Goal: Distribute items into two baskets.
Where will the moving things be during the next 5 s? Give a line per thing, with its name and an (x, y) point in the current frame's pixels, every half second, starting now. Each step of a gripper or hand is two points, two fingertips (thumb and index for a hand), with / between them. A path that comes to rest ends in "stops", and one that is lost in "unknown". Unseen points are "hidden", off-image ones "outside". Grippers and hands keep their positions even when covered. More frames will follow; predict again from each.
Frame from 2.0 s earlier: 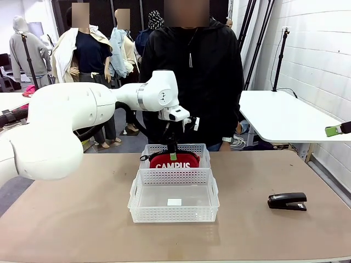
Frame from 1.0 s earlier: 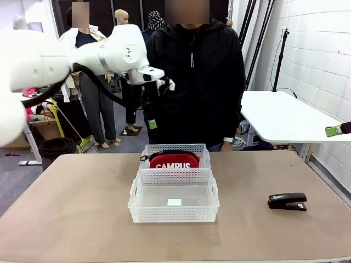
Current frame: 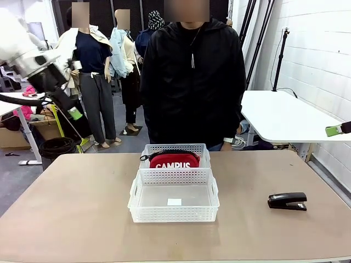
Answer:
hand on the right: (221, 153)/(224, 159) (221, 153)/(224, 159) (222, 153)/(225, 159) (222, 153)/(225, 159) (218, 142)/(222, 146) (224, 123)/(231, 129) (245, 141)/(264, 152) (247, 142)/(269, 154) (245, 141)/(266, 152) (244, 142)/(266, 153) (245, 143)/(266, 155)
robot's left gripper: (80, 118)/(74, 116) (58, 140)/(55, 136) (48, 137)/(43, 131) (54, 131)/(49, 125) stops
robot's right gripper: (339, 131)/(328, 132) (339, 131)/(328, 132) (339, 131)/(328, 132) (339, 131)/(328, 132) (339, 131)/(328, 132) (339, 131)/(328, 132) (339, 131)/(328, 132) (339, 131)/(328, 132) (339, 131)/(328, 133) (328, 135)/(320, 139) (307, 141)/(306, 151)

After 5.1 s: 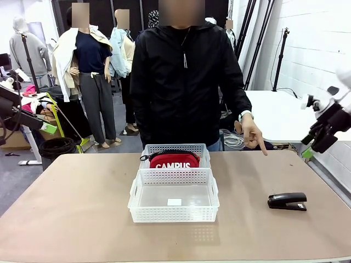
black stapler: (287, 202) (287, 202) (287, 202) (287, 202) (287, 202) (287, 202) (287, 202) (287, 202) (292, 197) (302, 182) (313, 165)
hand on the right: (246, 144)/(267, 155) (248, 145)/(269, 157) (248, 146)/(268, 158) (247, 147)/(268, 159) (247, 148)/(267, 161) (247, 148)/(266, 161) (247, 148)/(266, 161) (246, 147)/(264, 160) (240, 147)/(255, 159) (228, 150)/(237, 159) (219, 152)/(222, 158)
robot's right gripper: (304, 144)/(304, 156) (298, 156)/(306, 171) (294, 172)/(303, 187) (290, 184)/(299, 200) (287, 190)/(298, 207) (286, 192)/(297, 209) (286, 195)/(297, 211) (286, 199)/(293, 211) (288, 203)/(291, 209) (293, 198)/(295, 203) (315, 165)/(316, 169)

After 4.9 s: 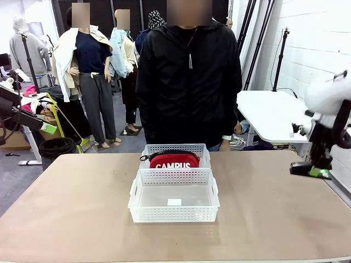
black stapler: (310, 170) (322, 143) (322, 141) (323, 141) (323, 141) (323, 141) (323, 140) (318, 139) (295, 135) (266, 138) (240, 142)
hand on the right: (219, 152)/(222, 158) (220, 153)/(223, 159) (220, 152)/(223, 158) (199, 128)/(202, 133) (178, 103)/(182, 108) (177, 114)/(184, 123) (177, 125)/(185, 137) (176, 133)/(186, 149) stops
robot's right gripper: (311, 171)/(313, 175) (324, 145)/(323, 148) (324, 142)/(323, 145) (325, 142)/(324, 145) (325, 142)/(324, 145) (325, 142)/(324, 145) (325, 142)/(324, 145) (322, 141)/(321, 144) (295, 134)/(295, 138) (266, 141)/(267, 144) (241, 142)/(243, 146)

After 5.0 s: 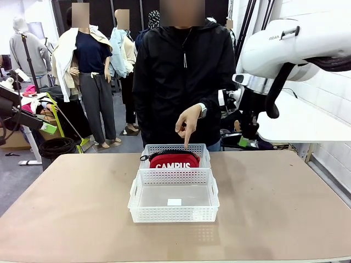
black stapler: (240, 142) (220, 151) (206, 160) (193, 169) (186, 174) (183, 174) (179, 175) (178, 179) (176, 184) (175, 189) (175, 193)
robot's right gripper: (241, 142)/(243, 146) (221, 149)/(223, 153) (202, 160)/(204, 164) (193, 169)/(195, 173) (184, 174)/(185, 178) (180, 175)/(181, 179) (181, 176)/(181, 180) (182, 179)/(182, 183) (178, 184)/(178, 188) (176, 191)/(176, 196) (175, 194)/(175, 199)

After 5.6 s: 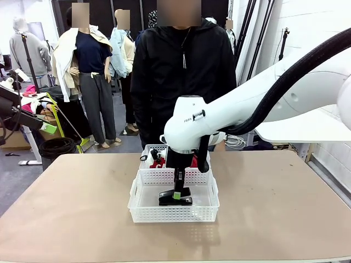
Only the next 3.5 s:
hand on the right: (214, 152)/(218, 158) (219, 153)/(221, 159) (222, 153)/(224, 159) (223, 153)/(226, 159) (225, 154)/(227, 160) stops
robot's right gripper: (176, 189)/(176, 198) (184, 174)/(183, 187) (184, 173)/(184, 187) (184, 173)/(184, 187) (185, 173)/(184, 186) (218, 158)/(215, 169) (261, 145)/(254, 153) (286, 143)/(276, 147)

